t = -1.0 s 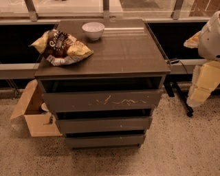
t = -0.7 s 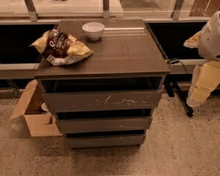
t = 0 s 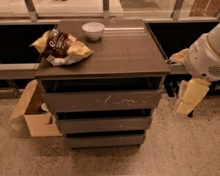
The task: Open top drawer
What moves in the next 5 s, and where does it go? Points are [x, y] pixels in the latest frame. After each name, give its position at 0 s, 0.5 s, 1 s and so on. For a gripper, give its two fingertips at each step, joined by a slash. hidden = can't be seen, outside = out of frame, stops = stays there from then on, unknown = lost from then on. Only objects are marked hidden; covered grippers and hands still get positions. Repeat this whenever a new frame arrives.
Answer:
robot gripper with yellow fingers: [170, 58]/[180, 116] [166, 63]/[176, 119] [155, 77]/[165, 130] [144, 93]/[156, 142] [140, 98]/[153, 144] [136, 94]/[150, 137] [132, 89]/[146, 130] [131, 87]/[142, 123] [131, 88]/[139, 118] [131, 90]/[135, 112] [131, 93]/[132, 106]

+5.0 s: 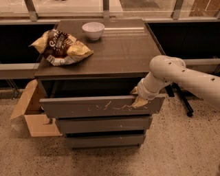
scratched gray drawer: [102, 101] [102, 102] [102, 104] [102, 105] [102, 105] [102, 105] [102, 106] [102, 109] [102, 114] [102, 116] [102, 116]
robot gripper with yellow fingers: [131, 93]/[132, 106] [130, 96]/[132, 109] [130, 99]/[133, 111] [129, 100]/[134, 115] [127, 98]/[137, 123] [126, 96]/[140, 131] [126, 100]/[138, 134] [127, 108]/[134, 132] [128, 118]/[131, 129] [127, 122]/[131, 132] [127, 122]/[131, 133]

